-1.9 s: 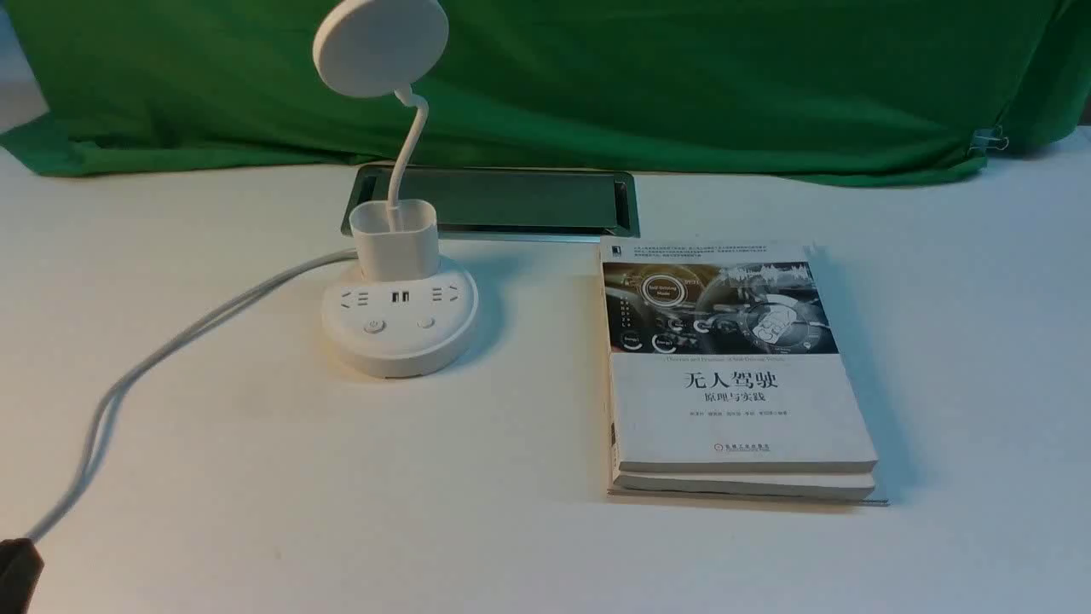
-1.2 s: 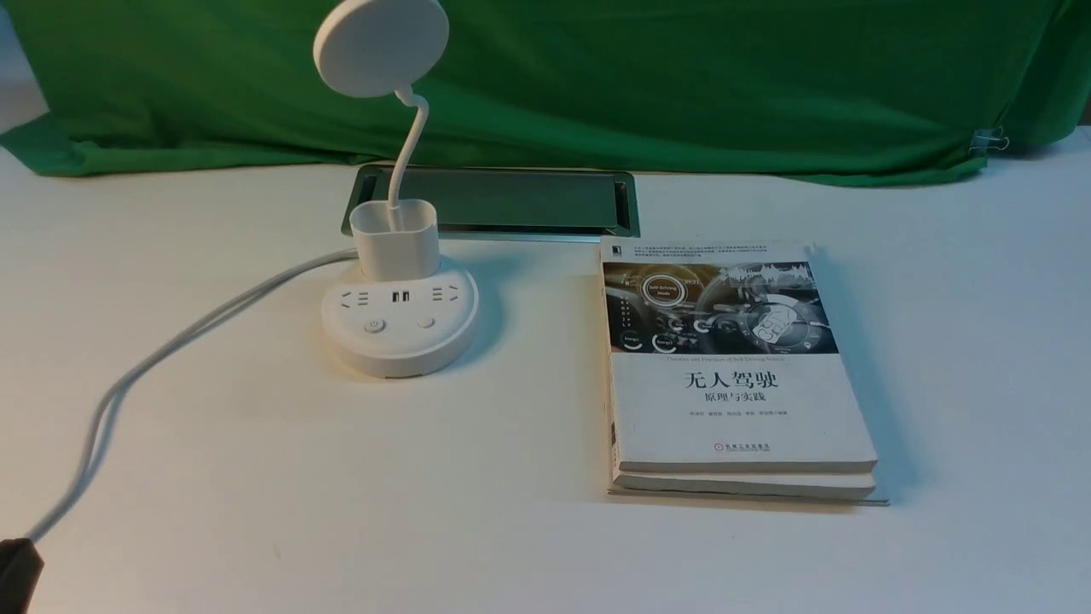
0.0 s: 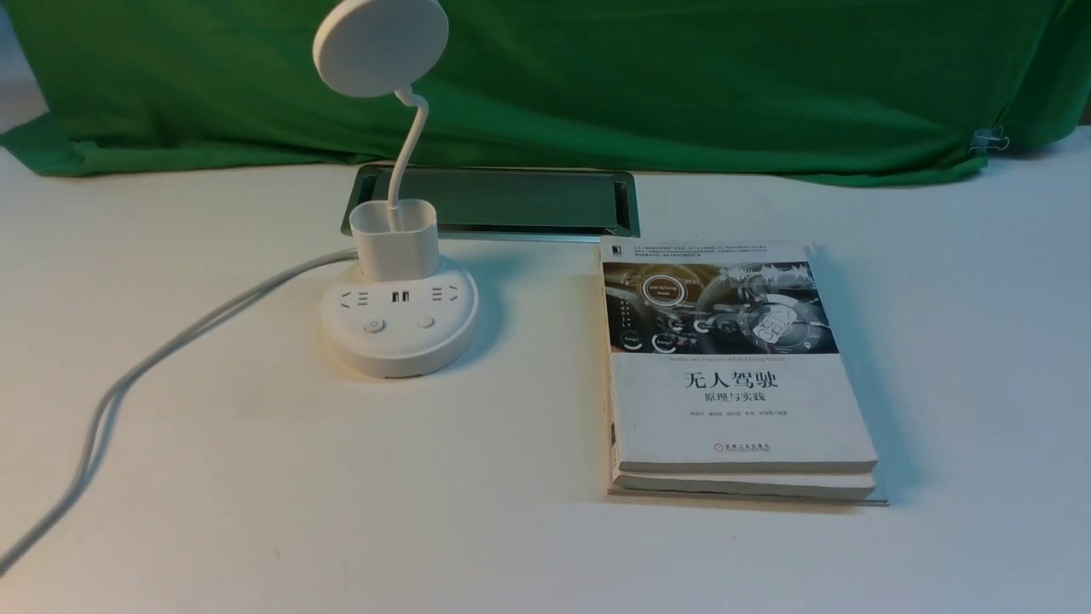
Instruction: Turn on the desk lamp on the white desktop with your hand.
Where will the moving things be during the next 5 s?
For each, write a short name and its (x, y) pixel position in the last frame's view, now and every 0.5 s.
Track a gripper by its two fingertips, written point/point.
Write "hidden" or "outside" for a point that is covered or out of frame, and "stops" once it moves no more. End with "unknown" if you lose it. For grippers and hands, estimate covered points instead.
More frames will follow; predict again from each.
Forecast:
robot's left gripper: outside outside (381, 352)/(381, 352) (446, 310)/(446, 310) (440, 303)/(441, 303) (442, 309)/(442, 309) (443, 311)/(443, 311) (447, 317)/(447, 317) (449, 291)/(449, 291) (452, 303)/(452, 303) (464, 316)/(464, 316)

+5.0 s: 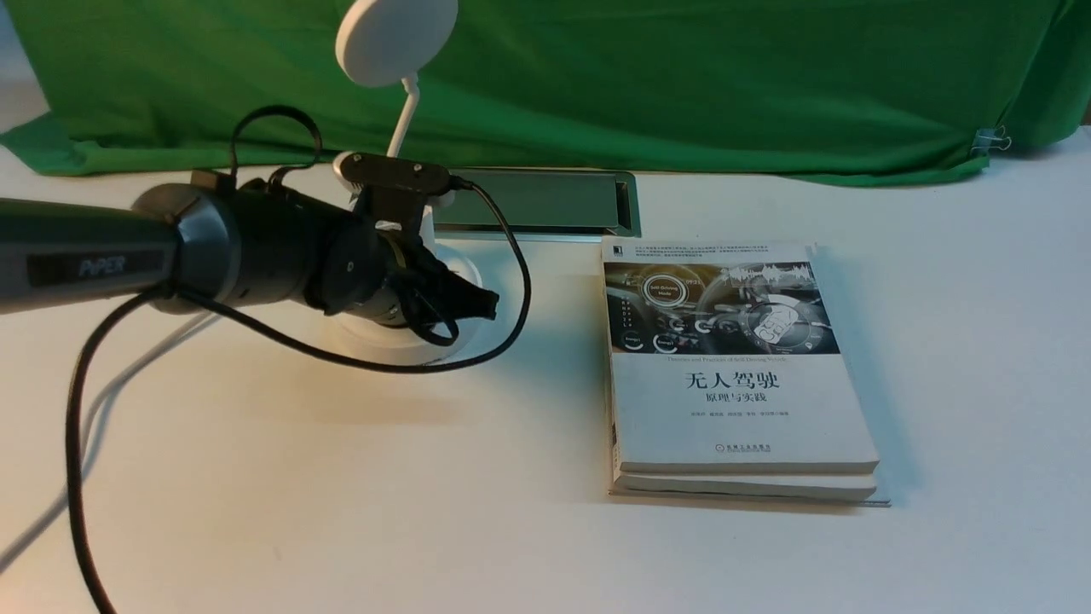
robot's left gripper: (464, 316)/(464, 316) (469, 317)/(469, 317) (473, 292)/(473, 292) (468, 298)/(469, 298) (467, 297)/(468, 297) (465, 312)/(466, 312) (473, 274)/(474, 274) (584, 284)/(584, 285) (460, 337)/(461, 337) (11, 328)/(12, 329) outside

